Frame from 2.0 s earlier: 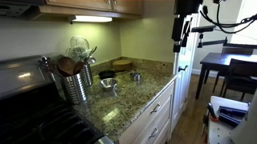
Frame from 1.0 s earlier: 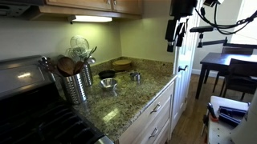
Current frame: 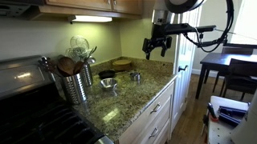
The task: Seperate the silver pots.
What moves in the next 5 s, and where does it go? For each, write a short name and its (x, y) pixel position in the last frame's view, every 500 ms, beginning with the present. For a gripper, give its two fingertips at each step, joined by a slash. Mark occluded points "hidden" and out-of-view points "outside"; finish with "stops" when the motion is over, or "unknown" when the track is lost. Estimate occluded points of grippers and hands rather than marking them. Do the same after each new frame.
gripper: (161, 56)/(148, 58) (153, 61)/(140, 64) (149, 62)/(137, 66) (150, 65)/(137, 68) (148, 66)/(136, 67) (145, 74)/(133, 74) (141, 76)/(130, 76) (140, 76)/(129, 75) (139, 77)/(132, 77) (137, 78)/(134, 78) (137, 78)/(134, 78)

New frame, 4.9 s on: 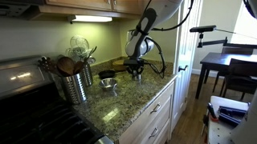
small silver measuring cup: (135, 75) (135, 75) (135, 75) (135, 74) (135, 73) (134, 71) (133, 71) (130, 73) (128, 74) (127, 75) (129, 78)
medium silver measuring cup: (135, 76) (135, 76) (135, 76) (135, 75) (135, 73) (135, 71) (133, 71) (130, 73) (129, 74) (128, 75) (129, 78)
gripper: (137, 78)/(134, 78) (137, 77)/(134, 77) (136, 76)/(132, 76) (136, 74)/(133, 75) (136, 73)/(132, 74) (136, 70)/(132, 71) (134, 71)/(130, 71) (131, 73)/(127, 74) (129, 74)/(125, 75) (128, 75)/(124, 76) (129, 78)/(125, 80)

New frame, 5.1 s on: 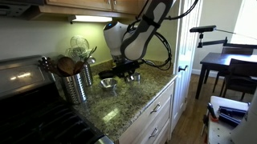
small silver measuring cup: (129, 78) (130, 79) (132, 81) stops
medium silver measuring cup: (130, 78) (131, 79) (133, 81) (134, 82) (135, 82) (136, 83) (137, 82) (138, 81) (141, 79) (144, 78) (143, 80)
gripper: (130, 78)/(126, 80) (131, 79)/(127, 80) (133, 81)/(129, 83) (134, 85)/(130, 86) (133, 86)/(132, 87) (135, 85)/(134, 85) (137, 83)/(136, 83) (137, 82)/(136, 82) (140, 80)/(138, 80) (143, 80)/(142, 80) (143, 81)/(141, 81)

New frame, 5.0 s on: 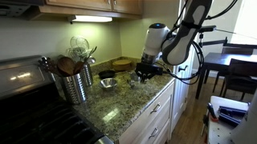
gripper: (143, 81)/(141, 81) (144, 78)/(143, 77) (145, 80)/(144, 79) (140, 79)/(139, 79) (138, 78)/(137, 78) (140, 77)/(139, 77) (141, 76)/(140, 75) (143, 76)/(142, 75) (145, 77)/(144, 76) (145, 79)/(144, 79) (144, 79)/(143, 79)

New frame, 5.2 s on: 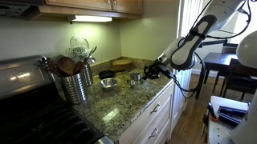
gripper: (144, 79)/(143, 79) (144, 81)/(142, 80) (147, 85)/(141, 80) (149, 86)/(140, 79) (150, 83)/(139, 79) (150, 77)/(138, 76) (149, 70)/(138, 71) (148, 68)/(137, 71) (147, 68)/(136, 71) (141, 69)/(130, 71) (137, 74)/(126, 76)

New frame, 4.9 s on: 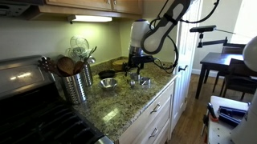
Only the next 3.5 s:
gripper: (137, 74)/(126, 76) (136, 75)/(125, 76) (136, 78)/(125, 79) (136, 78)/(128, 80) (134, 79)/(131, 80) (133, 80)/(132, 80) (134, 79)/(129, 80) (135, 79)/(129, 80)

